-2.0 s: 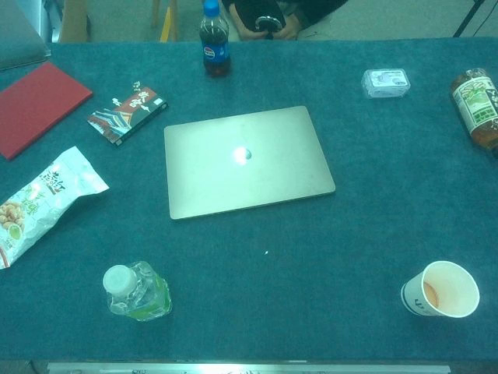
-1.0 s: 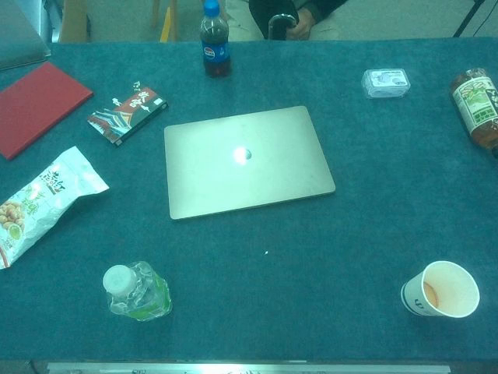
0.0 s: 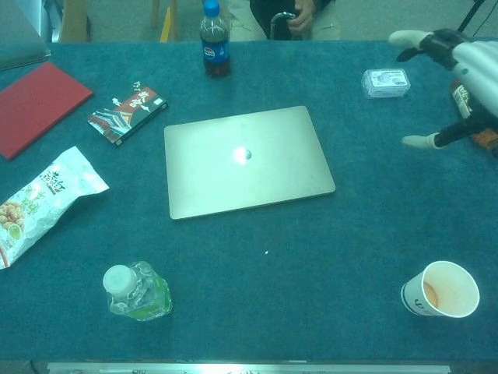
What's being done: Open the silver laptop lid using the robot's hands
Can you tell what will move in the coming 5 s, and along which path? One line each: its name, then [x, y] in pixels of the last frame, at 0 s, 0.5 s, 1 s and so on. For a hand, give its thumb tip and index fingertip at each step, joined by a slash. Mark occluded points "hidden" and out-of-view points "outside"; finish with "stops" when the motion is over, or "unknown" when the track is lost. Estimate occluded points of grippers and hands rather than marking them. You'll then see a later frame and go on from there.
silver laptop: [247, 162] [247, 162] [247, 162] [247, 162] [247, 162] [247, 162] [247, 162] [246, 160] [241, 150] [234, 143] [231, 141]
right robot hand: [404, 140]/[391, 39] [325, 168]/[298, 84] [285, 196]/[248, 123] [262, 208]/[224, 142] [254, 210]/[215, 146] [253, 210]/[215, 148] [252, 209]/[215, 148] [251, 206]/[214, 144] [242, 186]/[206, 132] [231, 160]/[192, 107] [223, 138]/[182, 84]
human hand on the right: [289, 23]/[291, 30] [265, 23]/[271, 28] [266, 25]/[273, 37] [269, 18]/[273, 27] [261, 16]/[266, 24] [237, 10]/[242, 21] [216, 8]/[221, 19] outside outside outside outside

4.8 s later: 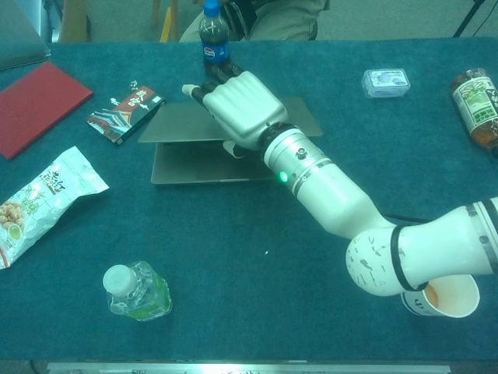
silver laptop: [232, 141] [231, 140] [230, 140] [230, 140] [228, 141] [228, 141] [228, 136] [228, 120] [228, 107] [228, 98] [228, 95]
right robot hand: [225, 144]/[184, 90] [220, 127]/[178, 71] [218, 121]/[176, 65] [215, 119]/[172, 63] [212, 117]/[168, 62] [211, 116]/[167, 60] [213, 96]/[171, 37] [228, 62]/[190, 6] [249, 37]/[215, 0] [272, 16]/[237, 0] [282, 7]/[249, 0]
left robot hand: outside [0, 183]/[17, 141] [35, 195]/[72, 158] [81, 199]/[122, 163] [111, 204]/[151, 170] [128, 209]/[165, 178] [129, 211]/[166, 182] stops

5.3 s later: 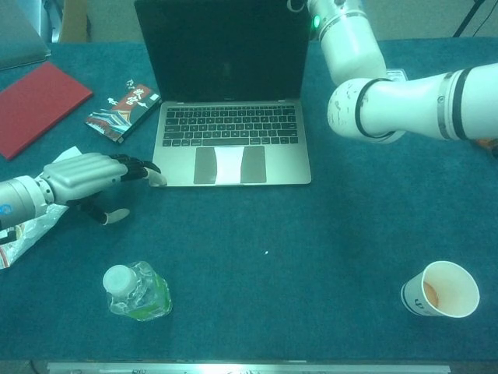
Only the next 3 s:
right robot hand: [289, 1]/[257, 0] outside outside [426, 17]/[424, 0] outside outside outside
left robot hand: [128, 211]/[165, 183] [112, 187]/[148, 153] [43, 149]/[70, 107] [0, 132]/[13, 88] outside outside outside

